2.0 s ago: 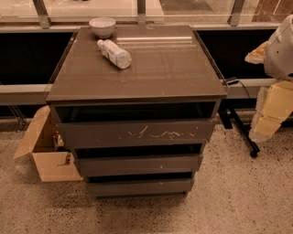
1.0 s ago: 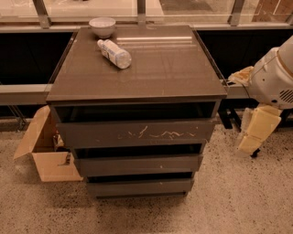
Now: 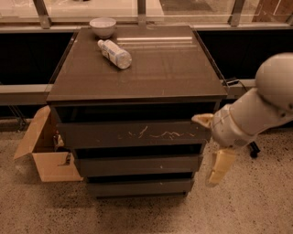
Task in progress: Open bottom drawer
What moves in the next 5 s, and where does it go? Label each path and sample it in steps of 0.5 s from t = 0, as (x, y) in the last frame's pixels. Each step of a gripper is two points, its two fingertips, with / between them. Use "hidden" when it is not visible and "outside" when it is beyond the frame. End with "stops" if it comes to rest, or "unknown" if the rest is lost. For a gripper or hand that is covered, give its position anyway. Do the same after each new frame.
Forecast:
robot gripper with yellow fingers: (192, 119)/(211, 184) (179, 135)/(199, 197) (175, 148)/(196, 205) (176, 158)/(198, 212) (179, 169)/(200, 220) (182, 180)/(202, 228) (179, 186)/(199, 232) (176, 184)/(194, 229) (171, 182)/(188, 223) (165, 178)/(182, 217) (163, 177)/(178, 214)

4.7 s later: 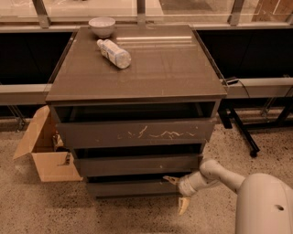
dark gray bottom drawer: (140, 186) (139, 186) (138, 186) (138, 189) (138, 192) (138, 194) (138, 196) (138, 195) (138, 195) (138, 196) (138, 199)
robot gripper with yellow fingers: (163, 177)/(180, 214) (163, 177)/(176, 213) (162, 177)/(172, 212) (162, 183)/(169, 208) (162, 190)/(165, 203) (163, 196)/(164, 202) (163, 197)/(164, 204) (162, 197)/(163, 204) (161, 191)/(167, 213) (161, 189)/(171, 223) (162, 199)/(169, 222)

